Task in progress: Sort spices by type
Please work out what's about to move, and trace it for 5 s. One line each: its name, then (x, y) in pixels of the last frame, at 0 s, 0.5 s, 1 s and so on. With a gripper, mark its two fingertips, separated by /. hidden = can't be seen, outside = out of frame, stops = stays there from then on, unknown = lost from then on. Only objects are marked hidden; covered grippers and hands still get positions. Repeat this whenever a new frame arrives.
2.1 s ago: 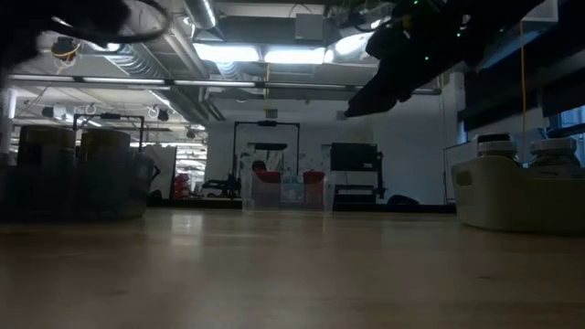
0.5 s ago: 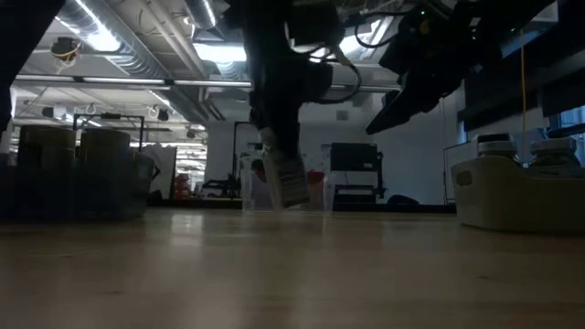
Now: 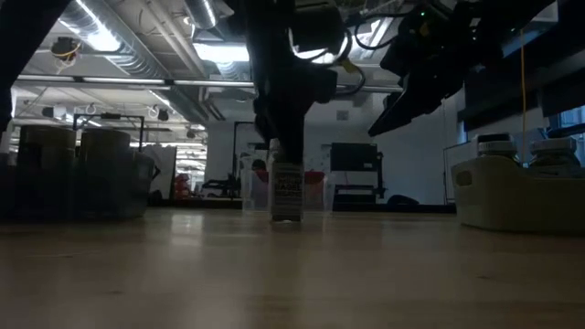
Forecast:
bagel seasoning jar with white lid: (286, 180) (286, 180) (286, 180) (286, 180) (286, 180) (290, 176) (307, 154) (325, 133) (371, 101) (438, 72) (512, 82)
robot's left gripper: (289, 169)/(297, 163) (249, 110)/(248, 103) (232, 93)/(228, 78) (227, 106)/(217, 94) (227, 106)/(215, 98) (226, 109)/(213, 101) (225, 110)/(213, 102) (225, 110)/(213, 102) (225, 110)/(213, 101) stops
robot's right gripper: (380, 125)/(370, 134) (375, 120)/(367, 131) (344, 95)/(336, 111) (299, 90)/(297, 105) (285, 121)/(286, 137) (277, 140)/(279, 153) (275, 153)/(277, 160) (296, 121)/(297, 130) (347, 61)/(346, 76) (418, 31)/(412, 55) (486, 55)/(480, 72)

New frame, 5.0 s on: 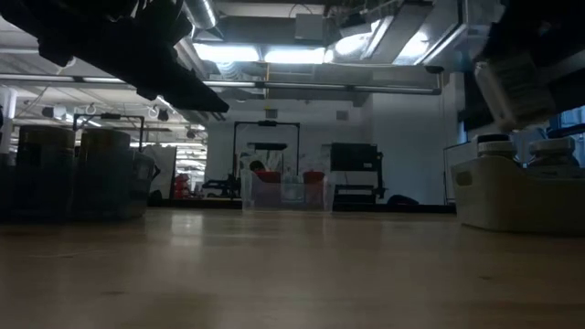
bagel seasoning jar with white lid: (512, 82) (510, 139) (502, 174) (501, 179) stops
robot's left gripper: (227, 107)/(215, 98) (227, 107)/(215, 98) (227, 107)/(216, 97) (227, 107)/(216, 97) (227, 107)/(216, 97) (233, 99)/(230, 93) (234, 103)/(233, 98) stops
robot's right gripper: (486, 55)/(480, 72) (485, 114)/(483, 121) (484, 140)/(483, 144) (482, 132)/(483, 139) (441, 61)/(452, 74) (426, 90)/(445, 90) (441, 125)/(460, 119) (444, 151)/(466, 144) (450, 162)/(471, 150) (462, 181)/(480, 166) (461, 183)/(478, 168)

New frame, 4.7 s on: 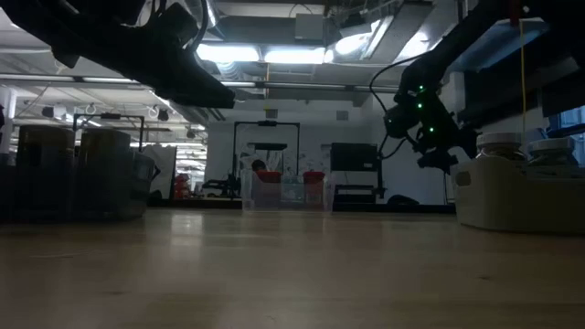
glass spice jar with white lid: hidden hidden hidden hidden (441, 181) (434, 161) (428, 142) (429, 121) (450, 94) (489, 75) (537, 70)
robot's right gripper: (462, 182)/(480, 167) (455, 182)/(471, 168) (430, 160)/(447, 150) (437, 174)/(453, 164) (439, 192)/(455, 185) (437, 191)/(447, 187) (424, 159)/(432, 156) (427, 125)/(432, 124) (449, 97)/(452, 101) (490, 59)/(490, 71) (543, 42)/(536, 57)

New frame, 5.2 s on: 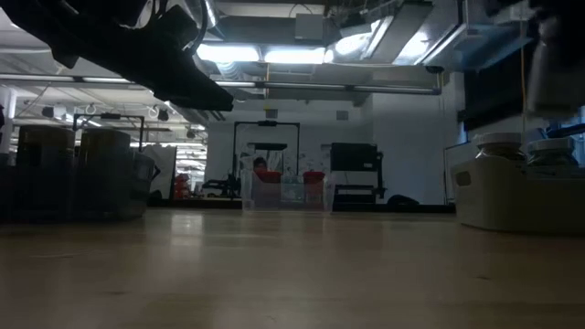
glass spice jar with white lid: (556, 68) (574, 120) (573, 157) (573, 175) (571, 177) stops
robot's left gripper: (232, 106)/(232, 100) (232, 107)/(232, 100) (232, 107)/(232, 100) (232, 106)/(232, 100) (232, 107)/(232, 100) (236, 97)/(236, 88) (223, 85)/(217, 73) (156, 47)/(132, 11) outside outside outside
robot's right gripper: (573, 63)/(562, 75) outside outside/(579, 159) outside/(583, 177) (579, 134)/(566, 133) (454, 71)/(451, 86) (369, 119)/(366, 131) (328, 144)/(331, 151) (306, 128)/(314, 139) (300, 115)/(309, 128) (299, 114)/(310, 130)

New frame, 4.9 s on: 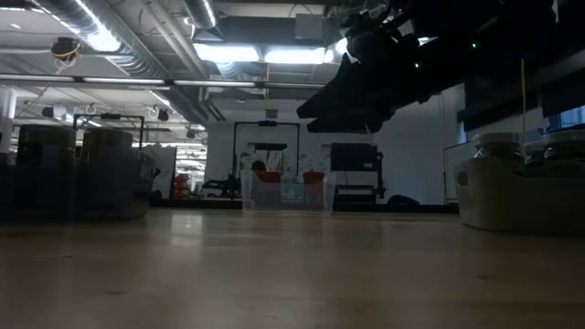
robot's left gripper: outside outside outside outside outside outside outside outside outside (32, 41)/(14, 13) (49, 73)/(40, 63)
robot's right gripper: (299, 114)/(310, 130) (301, 120)/(312, 134) (302, 121)/(313, 135) stops

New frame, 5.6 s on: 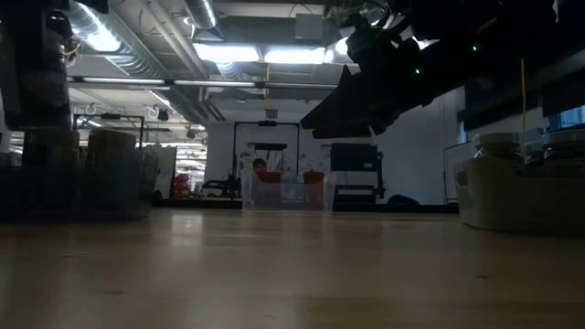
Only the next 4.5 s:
large dark-labelled spice jar: (35, 79) (28, 107) (22, 136) (16, 164) stops
robot's left gripper: (51, 80)/(39, 68) (38, 116)/(24, 112) (27, 138)/(9, 138) (31, 138)/(11, 138) (44, 103)/(22, 92) (78, 34)/outside (134, 38)/outside outside outside outside

